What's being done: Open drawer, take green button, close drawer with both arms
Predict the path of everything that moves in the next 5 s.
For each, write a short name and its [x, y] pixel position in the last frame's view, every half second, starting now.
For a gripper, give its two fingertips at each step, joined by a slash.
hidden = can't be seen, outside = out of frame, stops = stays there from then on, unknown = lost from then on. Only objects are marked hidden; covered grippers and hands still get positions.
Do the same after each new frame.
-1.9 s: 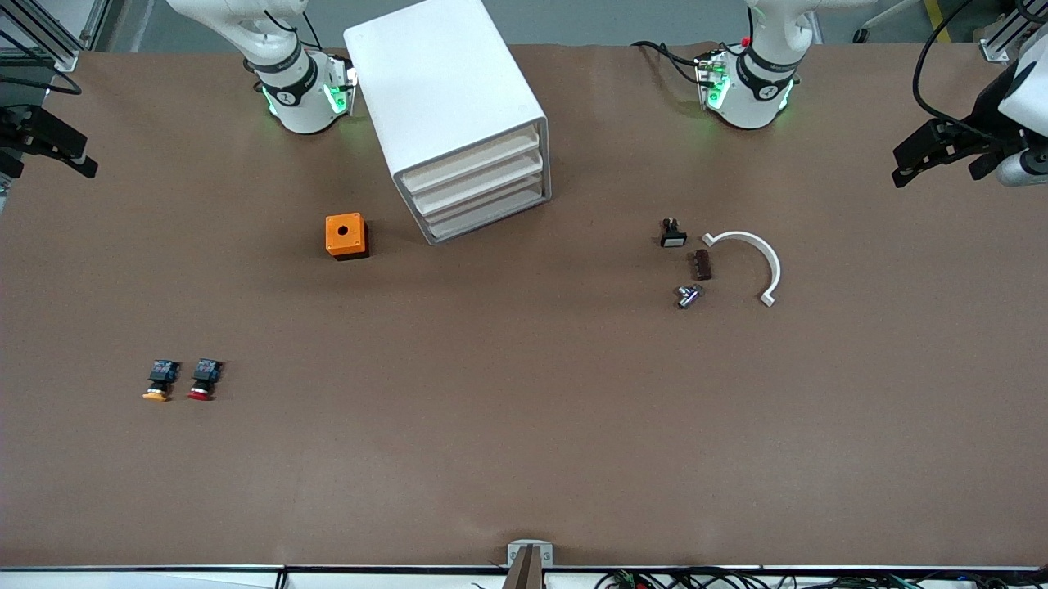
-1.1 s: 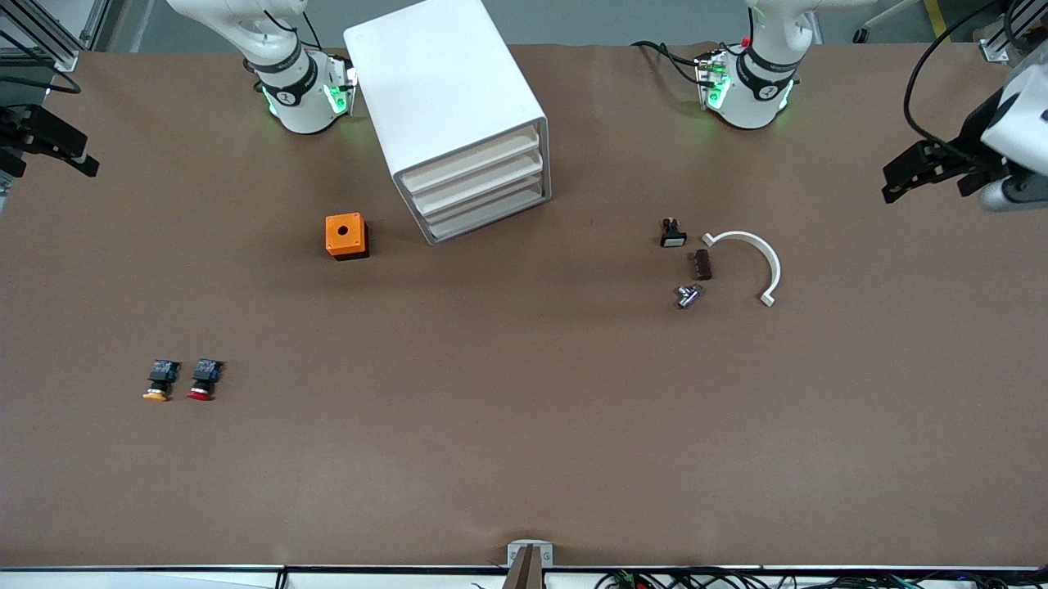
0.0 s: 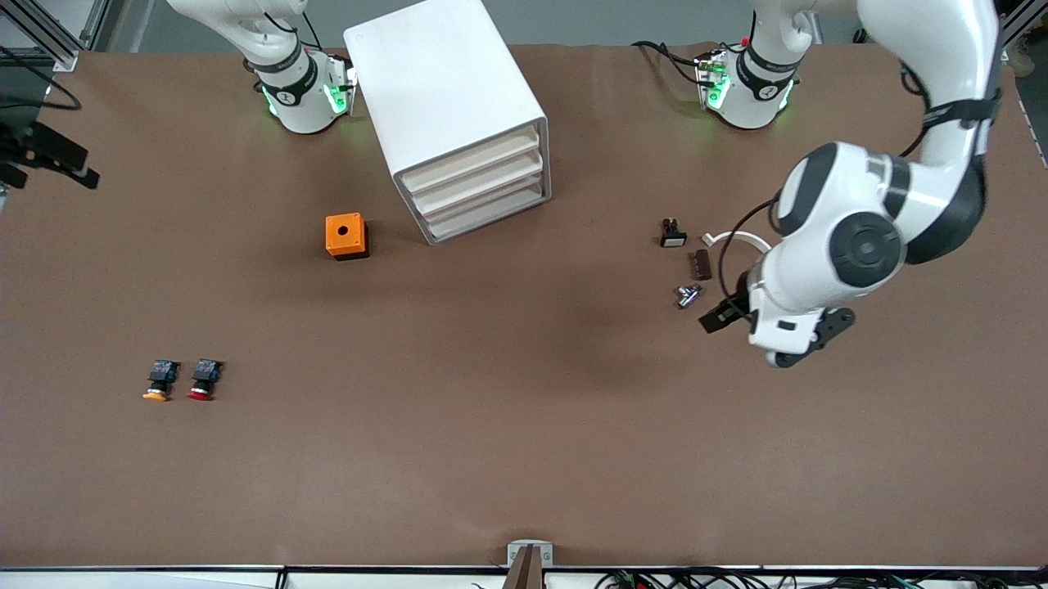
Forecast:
white drawer: [467, 169] [467, 169] [467, 169] [467, 169] [467, 169] [467, 169] [467, 169] [467, 169] [467, 170] [471, 179] [478, 193]
robot's left gripper: [711, 319]/[754, 290] [630, 318]/[655, 277] [570, 283]/[572, 238] [527, 259]/[514, 219] [514, 248]/[496, 215] [503, 229]/[485, 198] [501, 221]/[484, 192] [491, 210]/[478, 189] [478, 195]/[475, 190] [487, 214]/[485, 210] [501, 238]/[500, 234]
robot's right gripper: [27, 182]/[94, 182] [72, 248]/[130, 251] [60, 247]/[119, 251] [55, 246]/[115, 251] [72, 245]/[129, 255] [107, 240]/[158, 261] [143, 238]/[192, 264] [143, 238]/[193, 264] [178, 235]/[226, 265] [214, 236]/[259, 269] [273, 245]/[312, 283]

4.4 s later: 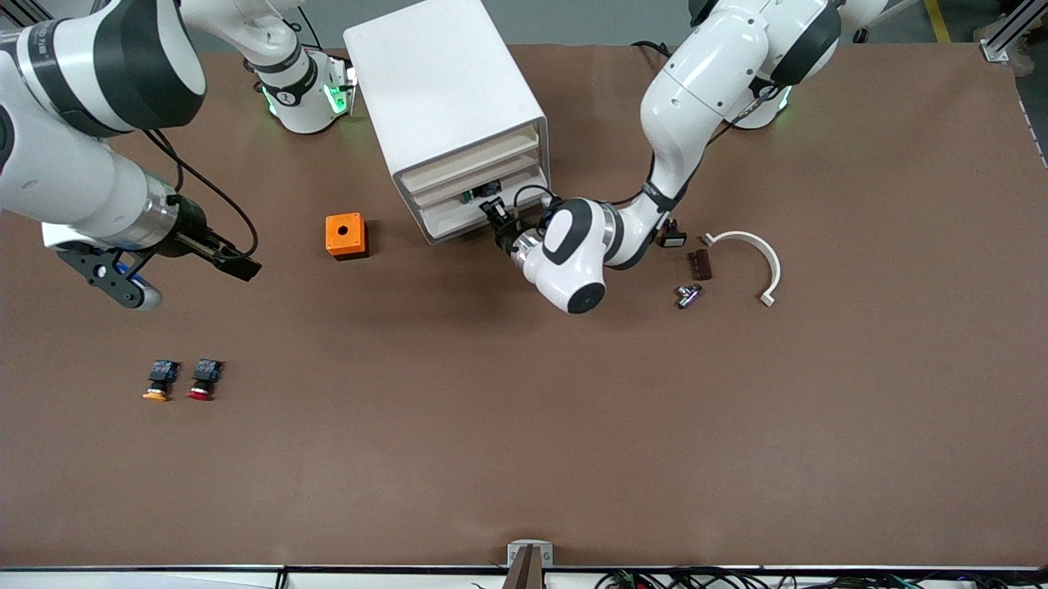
white drawer: [470, 177] [477, 190] [484, 204] [491, 218] stops
green push button: [481, 191] [489, 205] [496, 218] [503, 231] [503, 231] [503, 231] [503, 231] [503, 231] [503, 231] [503, 231] [486, 245]
robot's left gripper: [484, 209]/[482, 205] [500, 235]/[498, 230] [508, 251]/[506, 245] [534, 280]/[526, 248] [599, 307]/[595, 261] [689, 331]/[699, 278] [759, 324]/[794, 281] [789, 292]/[839, 261] [773, 272]/[824, 249] [721, 269]/[766, 249] [643, 258]/[686, 239]
robot's right gripper: [209, 236]/[255, 268] [259, 243]/[299, 281] [322, 256]/[359, 294] [393, 248]/[423, 288] [453, 234]/[479, 274] [488, 220]/[512, 256] [494, 212]/[519, 247] [497, 208]/[522, 242] [498, 208]/[523, 241] [503, 215]/[518, 236] [503, 220]/[514, 236]

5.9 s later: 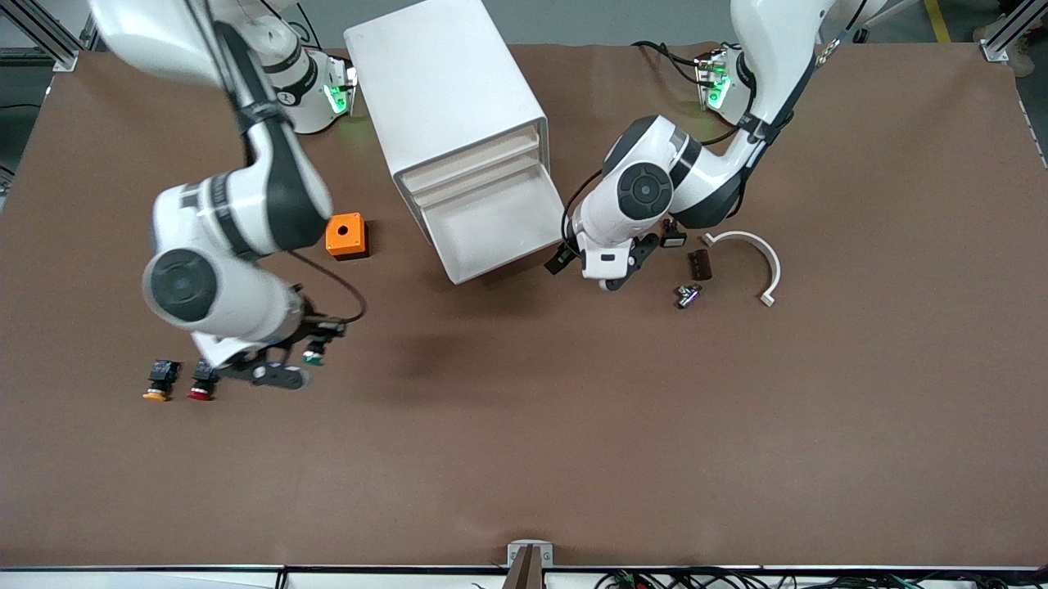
white drawer: [491, 218] [491, 218] [488, 212] [476, 187] [467, 170] stops
green push button: [316, 350] [260, 379] [255, 381] [257, 378] stops
robot's left gripper: [553, 262]/[583, 231] [546, 277]/[579, 252] [530, 265]/[564, 242] [516, 238]/[548, 214] [504, 219]/[534, 195] [502, 220]/[532, 195] [506, 221]/[537, 194] [540, 241]/[577, 214] [580, 233]/[627, 212] [607, 224]/[658, 206] [664, 235]/[717, 218]
robot's right gripper: [311, 327]/[334, 331] [244, 367]/[264, 368] [251, 367]/[270, 369] [250, 365]/[269, 366] [253, 363]/[272, 365] [226, 368]/[270, 371] [191, 361]/[241, 361] [103, 302]/[163, 302] [66, 269]/[129, 268] stops

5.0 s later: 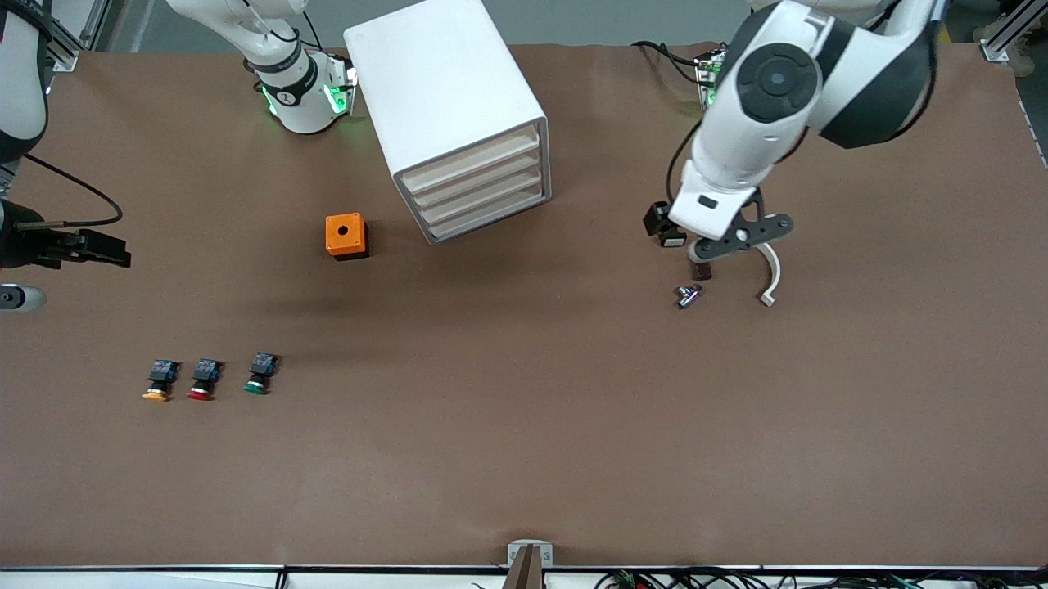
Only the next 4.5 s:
robot's left gripper: [661, 234]/[715, 218] [742, 239]/[803, 230] [806, 204]/[873, 192] [820, 189]/[890, 179] [854, 188]/[926, 179] [872, 184]/[945, 177] [898, 191]/[969, 187] [893, 192]/[964, 188] [876, 193]/[952, 190] [894, 200]/[965, 196]
robot's right gripper: [62, 262]/[126, 261] [28, 257]/[99, 255] [6, 225]/[80, 224] outside/[65, 211] outside/[62, 203] [9, 195]/[77, 193] [15, 196]/[85, 193] [13, 195]/[82, 192] [20, 191]/[88, 188] [21, 190]/[88, 189]

